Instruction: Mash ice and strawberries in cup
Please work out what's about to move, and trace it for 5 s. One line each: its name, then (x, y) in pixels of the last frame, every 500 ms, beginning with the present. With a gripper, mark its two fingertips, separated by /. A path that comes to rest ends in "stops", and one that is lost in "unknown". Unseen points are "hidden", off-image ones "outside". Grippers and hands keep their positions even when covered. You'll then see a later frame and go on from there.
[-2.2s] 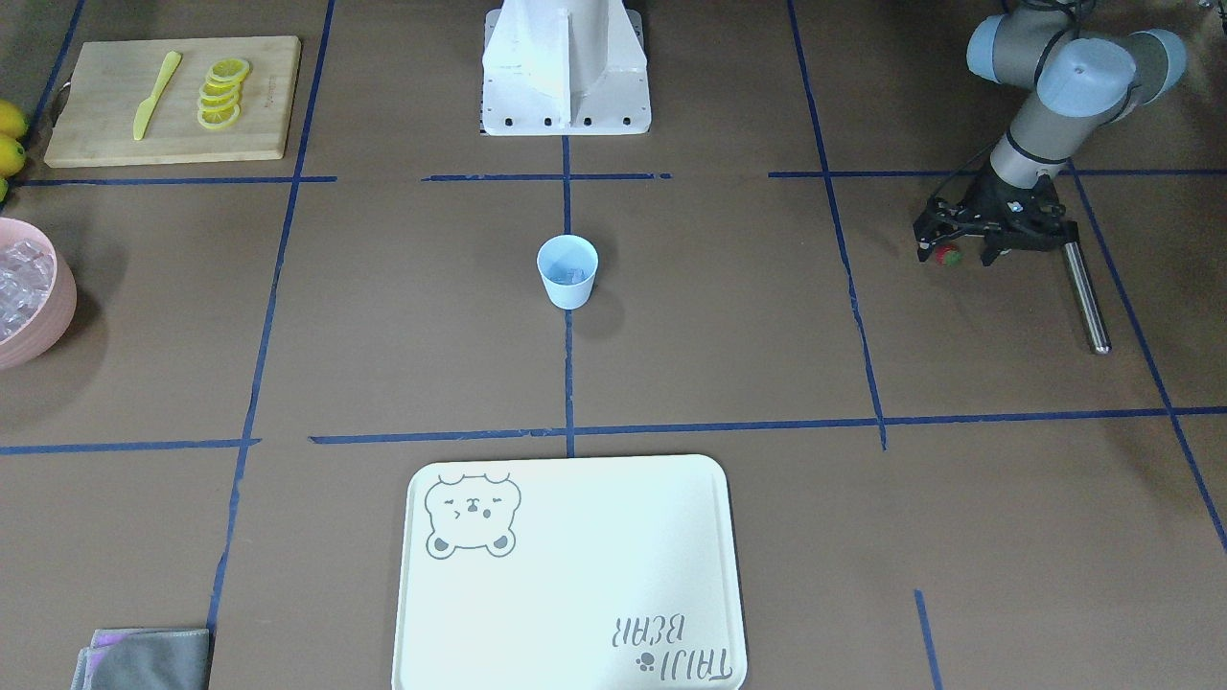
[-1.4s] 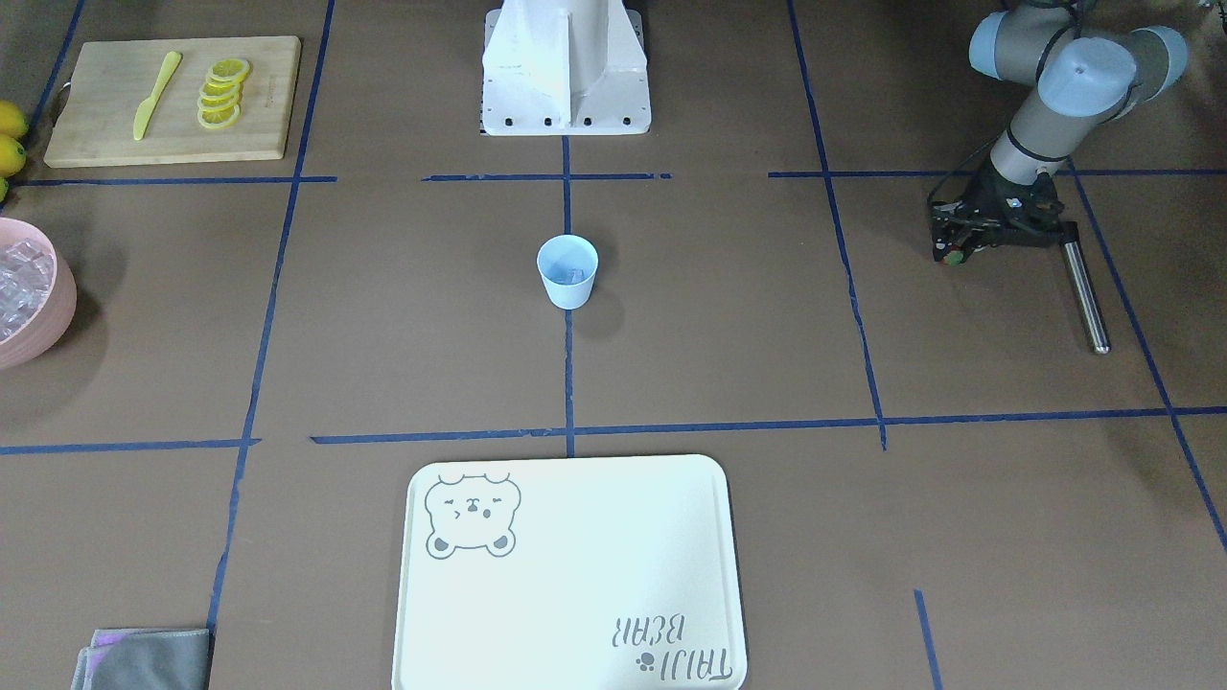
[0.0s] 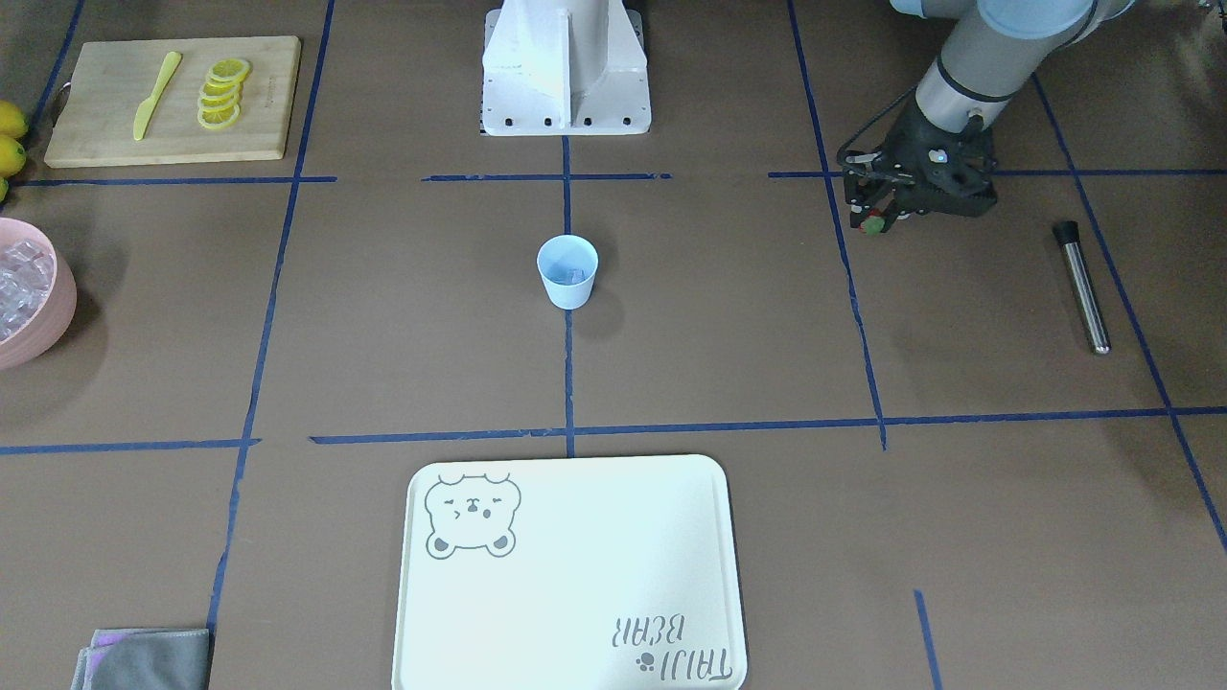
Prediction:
red strawberry: (874, 222) (763, 222) (654, 223) (592, 230) (558, 240) (568, 254) (578, 269) stops
robot's left gripper: (880, 229)/(857, 225) (789, 236)/(764, 233) (662, 229)/(637, 229) (579, 243)/(554, 244) (558, 236)/(532, 237) (564, 236)/(533, 237) (593, 235)/(530, 238) (745, 245)/(672, 236) (997, 264)/(920, 248) (1136, 237)/(1063, 222) (1148, 278)/(1082, 265)

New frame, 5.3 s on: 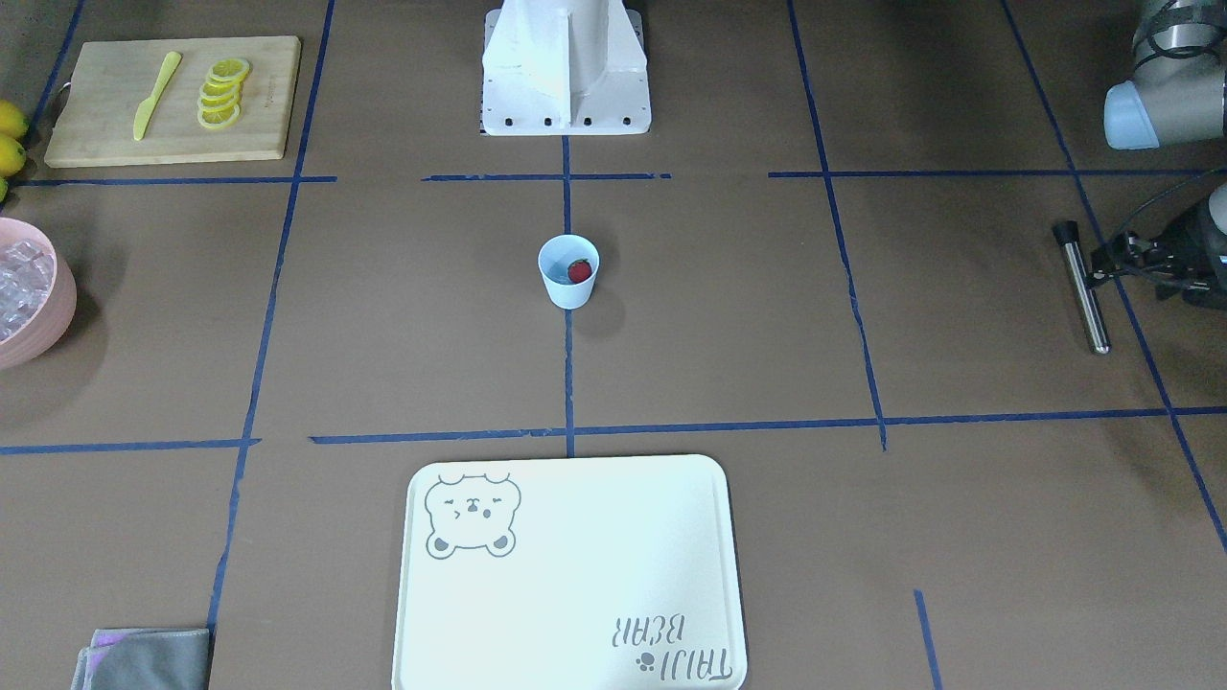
steel muddler with black tip: (1081, 286) (1081, 286) (1081, 286) (1081, 286) (1081, 286) (1073, 291) (1064, 297) (1026, 306) (934, 322) (842, 337) (729, 316)
robot's left gripper: (1148, 295)/(1085, 284) (1144, 333)/(1086, 327) (1139, 342)/(1082, 336) (1125, 339)/(1069, 332) (1114, 337)/(1060, 329) (1090, 337)/(1070, 334) (1083, 340)/(1065, 337) (1058, 364)/(1037, 354) (1005, 382)/(982, 366) (867, 368)/(846, 345) (727, 323)/(710, 298)

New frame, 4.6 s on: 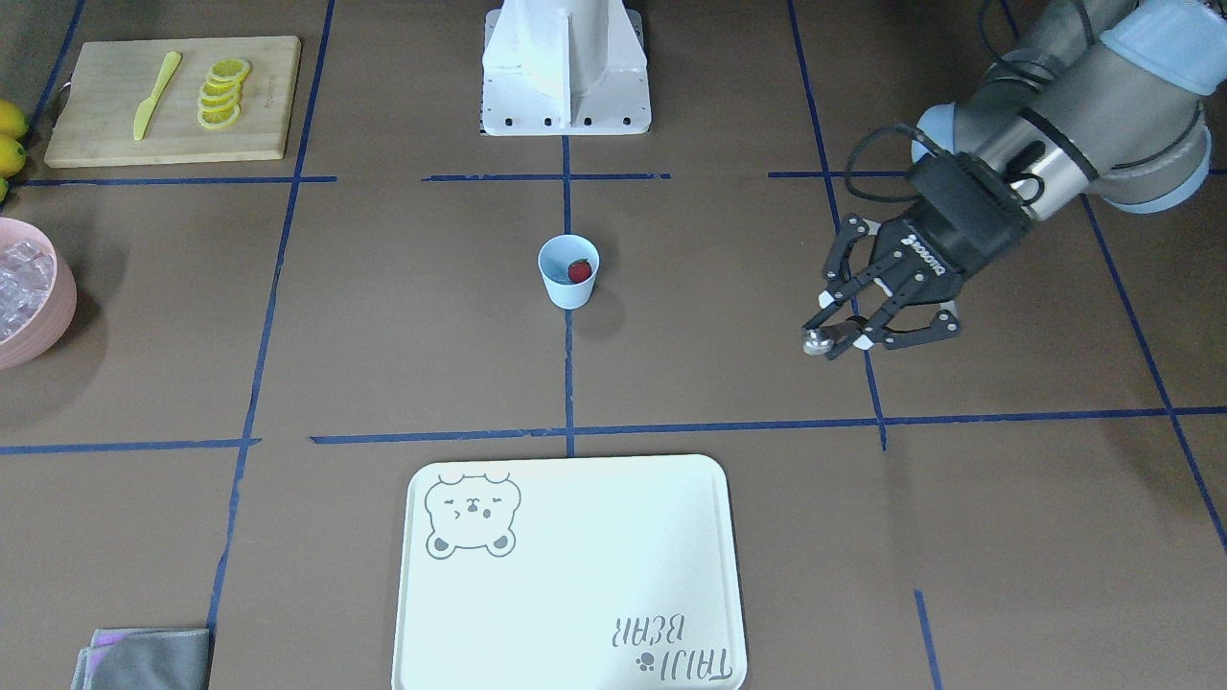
steel muddler with black tip: (828, 339) (712, 312) (636, 267) (580, 231) (574, 228) (571, 226) (575, 225) (577, 223) (577, 220) (597, 224) (644, 228)
robot's left gripper: (842, 364)/(822, 341) (707, 317)/(691, 292) (603, 252)/(590, 228) (571, 202)/(560, 179) (566, 208)/(555, 186) (567, 203)/(557, 181) (571, 206)/(562, 185) (572, 206)/(562, 185) (574, 200)/(564, 178) (587, 211)/(574, 189) (611, 222)/(596, 201)

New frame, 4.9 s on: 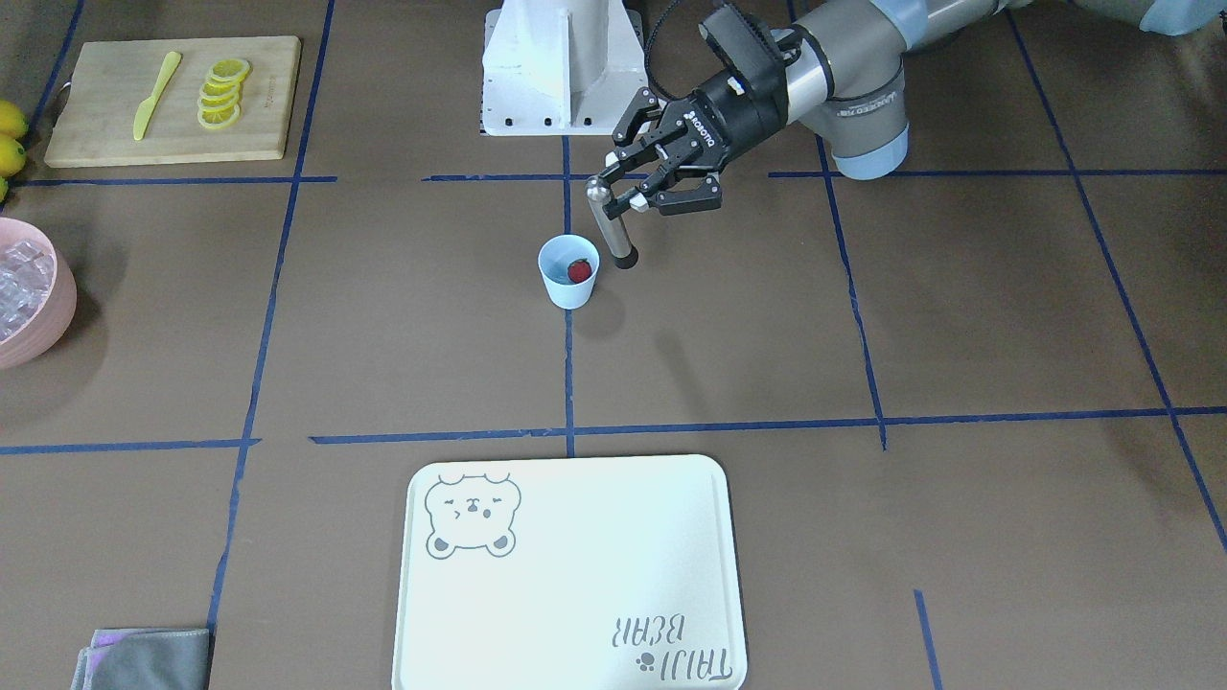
steel muddler with black tip: (612, 226) (721, 232) (830, 238) (955, 224) (1095, 188) (1112, 205) (1105, 233) (1098, 261) (1089, 273) (1079, 282) (1077, 284)
robot's left gripper: (602, 215)/(587, 193) (661, 256)/(643, 237) (812, 271)/(789, 254) (994, 265)/(966, 254) (1126, 251)/(1099, 247) (1128, 254)/(1104, 253) (1130, 296)/(1110, 297) (1123, 311)/(1104, 312) (1104, 326)/(1084, 327) (1123, 325)/(1066, 325) (1140, 320)/(1077, 312)

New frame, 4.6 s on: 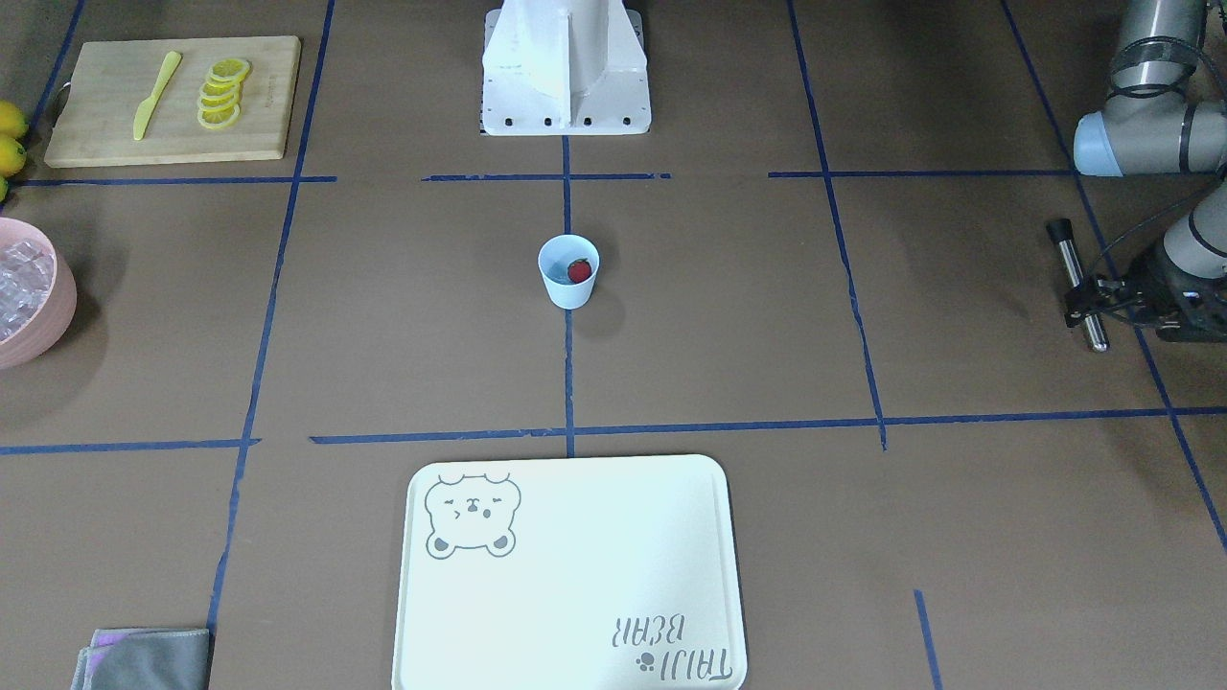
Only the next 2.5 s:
robot's left gripper: (1125, 325)/(1064, 324) (1155, 318)/(1091, 309) outside/(1223, 275) outside outside outside

